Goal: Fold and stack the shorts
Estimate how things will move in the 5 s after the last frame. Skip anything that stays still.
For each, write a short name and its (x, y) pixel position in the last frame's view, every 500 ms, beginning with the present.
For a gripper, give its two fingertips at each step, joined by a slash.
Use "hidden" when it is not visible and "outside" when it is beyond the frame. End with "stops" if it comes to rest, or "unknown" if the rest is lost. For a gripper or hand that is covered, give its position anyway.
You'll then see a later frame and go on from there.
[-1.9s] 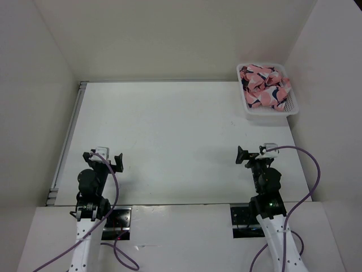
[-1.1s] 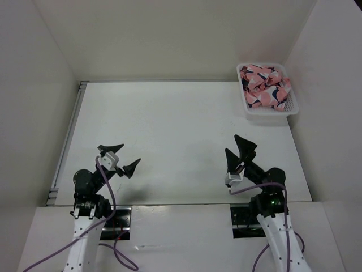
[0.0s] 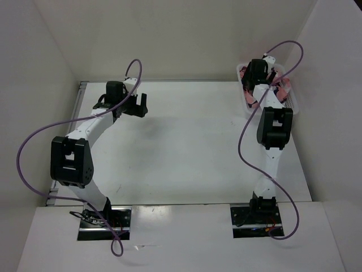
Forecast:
pink shark-print shorts: (265, 87) (265, 87) (269, 85) (236, 61) (190, 97) (172, 119) (172, 119) (172, 119) (172, 119) (171, 119) (164, 89)
robot's left gripper: (132, 106)/(147, 111) (132, 108)/(147, 113) (128, 107)/(144, 113) (116, 102)/(135, 107) (89, 101)/(110, 102) (117, 117)/(133, 122) (124, 133)/(139, 139) (126, 138)/(140, 143) (126, 138)/(140, 143) (126, 138)/(140, 143) (124, 127)/(139, 132)
robot's right gripper: (249, 78)/(264, 85) (255, 80)/(255, 80) (263, 51)/(263, 51) outside (183, 41)/(200, 37) (180, 90)/(195, 82) (162, 116)/(174, 108) (162, 120)/(171, 114) (166, 121)/(168, 120) (165, 117)/(165, 117) (156, 40)/(156, 40)

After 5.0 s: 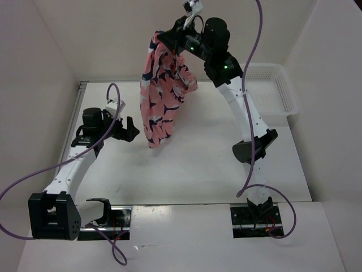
pink shark-print shorts: (164, 87) (166, 80) (179, 78) (180, 80) (172, 84) (162, 75) (140, 73) (152, 113) (169, 127) stops
robot's left gripper: (124, 126)/(139, 131) (132, 130)/(145, 137) (142, 125)/(155, 134) (140, 118)/(155, 126) (136, 118)/(136, 118) (84, 64)/(84, 64) (14, 41)/(14, 41) (96, 56)/(96, 56) (118, 74)/(131, 76) (128, 143)/(139, 145) (135, 146)/(136, 147)
robot's right gripper: (157, 37)/(157, 37) (167, 20)/(167, 20) (169, 18)/(169, 18) (167, 20)/(167, 20) (168, 22)/(168, 22) (184, 29)/(184, 29) (206, 34)/(206, 34) (203, 73)/(203, 73) (206, 76)/(222, 77) (215, 117)/(227, 116) (217, 129)/(229, 128)

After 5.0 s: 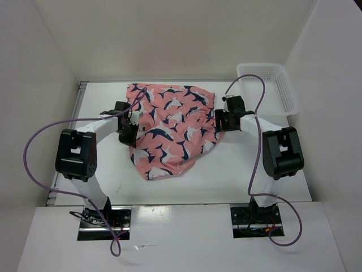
pink shark-print shorts: (171, 128) (170, 117) (167, 116) (167, 115) (171, 113) (173, 112) (172, 112) (172, 112) (172, 113) (161, 98) (164, 121)
robot's left gripper: (135, 146)/(136, 147) (129, 98)/(133, 99) (114, 118)/(130, 119) (124, 138)/(135, 138) (140, 95)/(140, 95) (169, 112)/(182, 119) (128, 98)/(143, 101) (142, 115)/(155, 117) (154, 126)/(154, 126) (107, 93)/(107, 93) (109, 155)/(113, 154)
robot's right gripper: (217, 129)/(229, 128) (219, 134)/(219, 134) (210, 125)/(210, 125) (210, 123)/(210, 123) (209, 126)/(209, 126) (210, 128)/(210, 128) (211, 129)/(211, 129) (212, 131)/(212, 131) (212, 133)/(212, 133) (206, 89)/(206, 89) (215, 137)/(215, 137)

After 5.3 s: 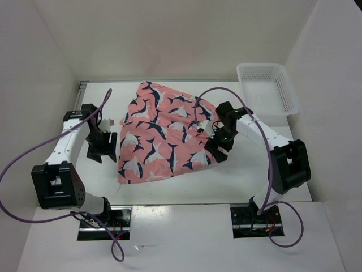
pink shark-print shorts: (166, 136) (166, 136) (162, 135) (158, 134) (155, 134) (157, 136) (163, 140) (166, 142) (166, 144) (165, 149) (165, 149)
robot's left gripper: (102, 162)/(116, 161) (112, 132)/(126, 132) (133, 132)/(133, 132) (115, 132)/(123, 132) (115, 134)/(123, 134) (118, 134)/(118, 134) (112, 141)/(124, 141) (119, 93)/(134, 95) (123, 119)/(135, 121) (113, 122)/(128, 124) (128, 99)/(142, 100)
robot's right gripper: (218, 162)/(223, 148) (219, 139)/(227, 132) (218, 151)/(222, 147) (213, 154)/(214, 153) (204, 168)/(208, 158) (204, 157)/(204, 157) (218, 177)/(220, 162) (192, 120)/(203, 106) (203, 112)/(218, 106) (200, 117)/(215, 111) (201, 119)/(215, 112)

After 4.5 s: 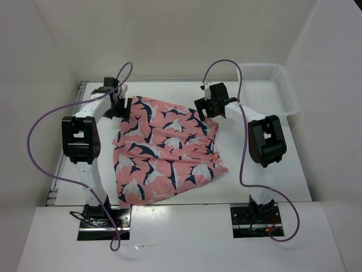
pink shark-print shorts: (165, 149) (165, 149) (165, 149) (166, 128) (170, 128) (172, 142) (173, 145) (173, 145) (173, 145) (173, 145) (173, 149)
robot's left gripper: (113, 118)/(128, 119) (128, 100)/(142, 101) (141, 104)/(141, 104) (133, 61)/(133, 61) (127, 101)/(127, 101) (125, 127)/(125, 127) (126, 168)/(134, 170) (122, 164)/(134, 168) (122, 165)/(133, 166) (131, 166)/(131, 166) (132, 152)/(132, 152)
robot's right gripper: (200, 117)/(215, 112) (201, 119)/(215, 112) (205, 123)/(212, 118) (211, 95)/(211, 95) (215, 110)/(215, 110) (218, 127)/(218, 127) (225, 152)/(226, 132) (187, 163)/(185, 147) (175, 160)/(175, 149) (175, 155)/(175, 155) (180, 153)/(180, 153)

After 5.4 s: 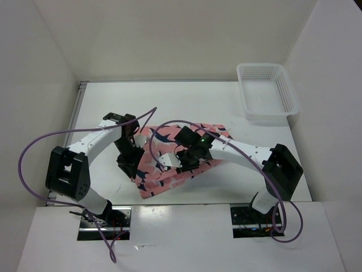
pink shark-print shorts: (175, 156) (174, 157) (171, 148) (166, 129) (167, 128) (167, 127) (166, 127) (165, 127) (165, 131) (166, 138) (167, 139)
robot's left gripper: (132, 177)/(135, 178) (134, 163)/(142, 164) (139, 150)/(146, 152) (131, 114)/(142, 116) (114, 130)/(125, 131) (122, 136)/(124, 136) (123, 137)/(123, 137) (121, 133)/(121, 133) (113, 129)/(113, 129) (117, 162)/(121, 161) (112, 143)/(120, 142)
robot's right gripper: (186, 169)/(184, 163) (180, 148)/(181, 143) (189, 144)/(189, 144) (172, 105)/(174, 103) (196, 125)/(200, 117) (212, 146)/(214, 139) (211, 152)/(212, 142) (211, 146)/(211, 146) (214, 133)/(214, 133) (219, 155)/(219, 146) (206, 129)/(212, 118)

